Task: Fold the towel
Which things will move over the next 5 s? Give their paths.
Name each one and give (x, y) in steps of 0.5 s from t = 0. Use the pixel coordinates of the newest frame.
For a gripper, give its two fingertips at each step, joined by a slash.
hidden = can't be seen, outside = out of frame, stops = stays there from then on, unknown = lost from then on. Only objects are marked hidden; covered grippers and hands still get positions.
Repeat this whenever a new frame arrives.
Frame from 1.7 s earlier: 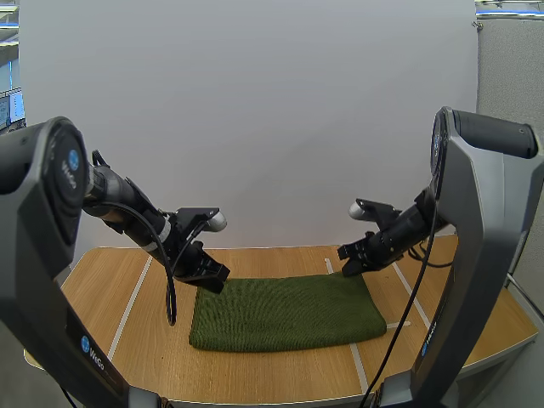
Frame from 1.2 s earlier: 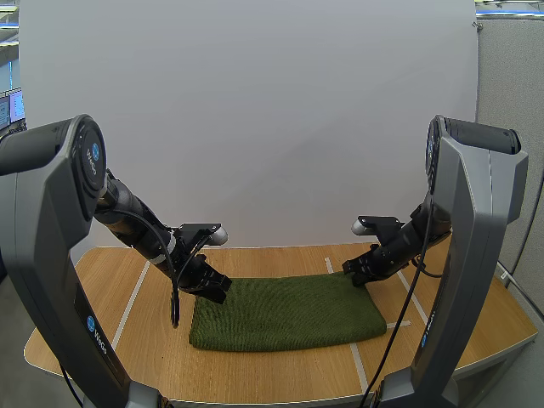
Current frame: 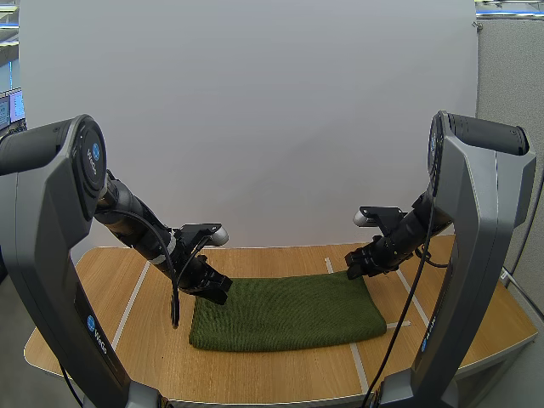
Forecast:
green towel: (286, 312) (286, 312) (286, 312) (284, 311) (280, 310) (277, 309) (267, 307) (254, 304) (241, 302) (219, 305) (212, 307)
robot's left gripper: (223, 299)/(223, 299) (223, 299)/(223, 299) (214, 303)/(214, 303) (216, 315)/(216, 315) (216, 315)/(216, 315) (217, 315)/(217, 315) (221, 316)/(221, 316) (223, 315)/(223, 315) (219, 296)/(219, 296) (178, 252)/(178, 252) (165, 265)/(165, 265)
robot's right gripper: (350, 276)/(371, 275) (351, 290)/(372, 289) (348, 294)/(369, 294) (341, 296)/(359, 298) (346, 299)/(349, 300) (332, 281)/(335, 282) (275, 282)/(278, 282) (257, 268)/(260, 268) (255, 265)/(257, 265) (223, 271)/(226, 271) (208, 285)/(212, 284)

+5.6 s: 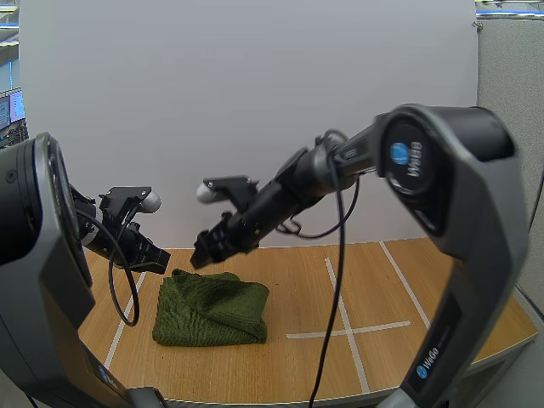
green towel: (211, 309) (211, 309) (211, 309) (212, 309) (212, 309) (216, 310) (220, 311) stops
robot's left gripper: (164, 267)/(164, 267) (157, 282)/(157, 282) (152, 309)/(152, 309) (155, 315)/(155, 315) (167, 316)/(167, 316) (168, 316)/(168, 316) (171, 316)/(171, 316) (191, 315)/(191, 315) (188, 311)/(200, 310) (187, 310)/(200, 309) (154, 296)/(169, 294)
robot's right gripper: (195, 272)/(222, 264) (276, 260)/(283, 258) (289, 291)/(289, 291) (278, 301)/(278, 300) (248, 308)/(248, 308) (210, 324)/(210, 324) (227, 311)/(227, 311) (237, 315)/(237, 315) (239, 316)/(239, 316) (244, 313)/(244, 313) (251, 321)/(251, 321)

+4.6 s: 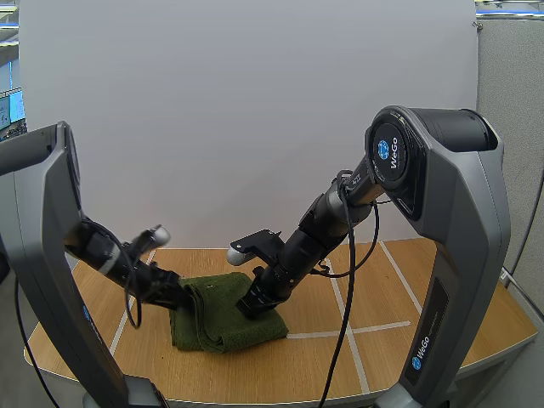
green towel: (225, 313) (224, 313) (224, 313) (224, 313) (224, 313) (224, 313) (223, 312) (214, 306) (195, 296) (177, 287) (169, 288)
robot's left gripper: (183, 310)/(197, 309) (154, 296)/(168, 294) (160, 297)/(182, 291) (179, 301)/(200, 295) (180, 309)/(200, 304) (185, 306)/(198, 303) (195, 310)/(199, 309) (191, 279)/(192, 278) (178, 253)/(179, 253) (164, 244)/(165, 244) (149, 228)/(150, 228)
robot's right gripper: (245, 313)/(245, 313) (250, 320)/(250, 320) (250, 319)/(250, 319) (249, 320)/(249, 320) (248, 319)/(248, 319) (246, 322)/(246, 322) (245, 322)/(245, 322) (265, 297)/(265, 297) (274, 298)/(274, 298) stops

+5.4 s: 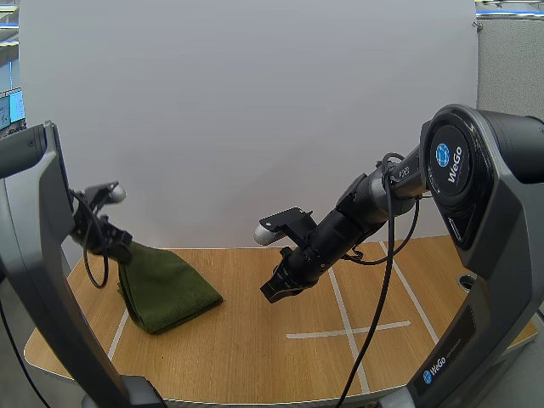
green towel: (162, 288) (166, 293) (167, 295) (165, 294) (164, 294) (164, 294) (164, 294) (184, 295) (231, 298) (278, 305) (294, 308)
robot's left gripper: (129, 260)/(130, 260) (142, 285)/(143, 285) (132, 283)/(153, 282) (114, 226)/(140, 229) (144, 282)/(147, 282) (137, 298)/(137, 298) (142, 316)/(142, 316) (150, 307)/(150, 307) (154, 283)/(154, 283) (163, 280)/(163, 280) (166, 280)/(166, 280)
robot's right gripper: (270, 297)/(270, 297) (263, 296)/(263, 296) (238, 293)/(238, 293) (214, 280)/(214, 280) (196, 270)/(205, 267) (188, 276)/(206, 272) (179, 283)/(193, 281) (195, 285)/(198, 285) (267, 274)/(270, 274) (305, 289)/(308, 289) (325, 300)/(329, 300)

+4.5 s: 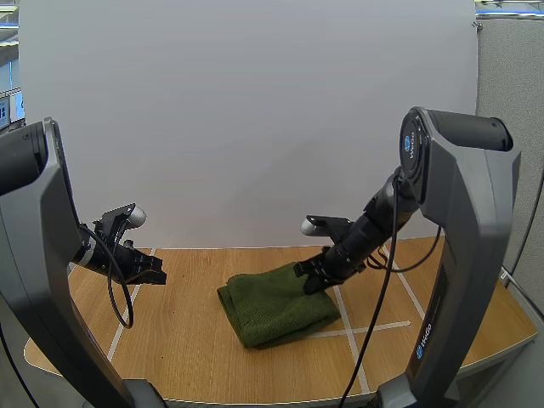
green towel: (278, 305) (294, 308) (294, 306) (295, 307) (295, 307) (295, 307) (296, 308) (287, 304) (277, 300) stops
robot's left gripper: (163, 280)/(163, 280) (166, 280)/(166, 280) (166, 280)/(166, 280) (168, 280)/(169, 280) (236, 271)/(237, 271) (253, 262)/(254, 262) (256, 286)/(256, 286) (252, 290)/(252, 290) (245, 275)/(245, 275) (223, 254)/(223, 254) (239, 267)/(239, 267)
robot's right gripper: (305, 289)/(308, 289) (325, 300)/(329, 300) (326, 293)/(330, 293) (316, 273)/(348, 274) (331, 261)/(331, 261) (327, 259)/(327, 259) (327, 285)/(327, 285) (324, 285)/(324, 285) (309, 282)/(309, 282) (306, 268)/(306, 268) (314, 278)/(314, 278)

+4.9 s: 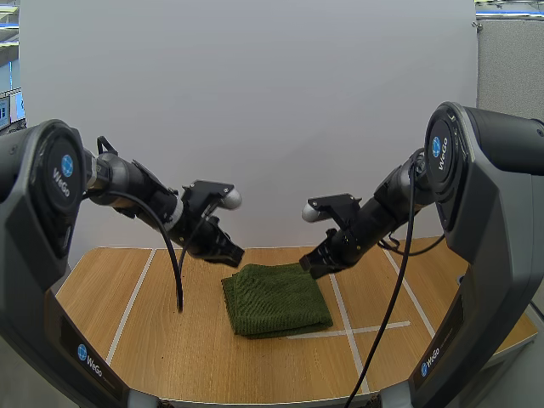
robot's left gripper: (236, 256)/(236, 256) (243, 306)/(243, 306) (238, 320)/(238, 320) (243, 329)/(243, 329) (232, 330)/(232, 330) (217, 306)/(217, 306) (217, 279)/(217, 279) (217, 284)/(217, 284) (226, 310)/(226, 310) (231, 325)/(231, 325) (226, 269)/(226, 269)
robot's right gripper: (314, 268)/(314, 268) (317, 297)/(317, 297) (321, 314)/(321, 314) (310, 324)/(310, 324) (306, 326)/(306, 326) (306, 306)/(306, 306) (307, 282)/(307, 282) (308, 286)/(308, 286) (311, 313)/(311, 313) (310, 318)/(310, 318) (308, 261)/(308, 261)

